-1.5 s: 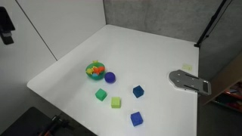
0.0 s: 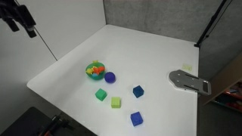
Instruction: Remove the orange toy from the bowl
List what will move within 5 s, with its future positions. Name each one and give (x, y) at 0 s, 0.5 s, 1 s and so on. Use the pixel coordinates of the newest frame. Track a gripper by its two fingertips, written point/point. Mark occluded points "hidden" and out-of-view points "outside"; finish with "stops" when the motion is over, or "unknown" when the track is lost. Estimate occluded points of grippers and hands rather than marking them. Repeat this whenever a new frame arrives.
orange toy: (99, 70) (99, 70) (99, 70) (99, 70) (99, 70) (99, 70) (98, 70) (97, 68) (97, 60) (105, 60) (110, 70)
gripper: (34, 38)/(18, 32) (61, 43)/(50, 39) (79, 49)/(69, 44) (91, 54)/(82, 49) (99, 61)/(91, 56) (100, 67)/(93, 63) (101, 72)/(94, 68) (99, 69)/(95, 67) (98, 60)/(95, 59) (106, 60)/(103, 58) (119, 65)/(117, 63)

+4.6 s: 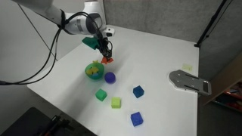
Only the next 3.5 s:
orange toy: (107, 60) (111, 72) (114, 85) (116, 90) stops
gripper: (108, 61)/(106, 59) (122, 67)/(119, 65) (124, 75)/(121, 71) (115, 70)/(108, 63) (104, 63)/(96, 57) (92, 54)/(82, 48) (77, 42)/(65, 38) (67, 32)/(50, 28)

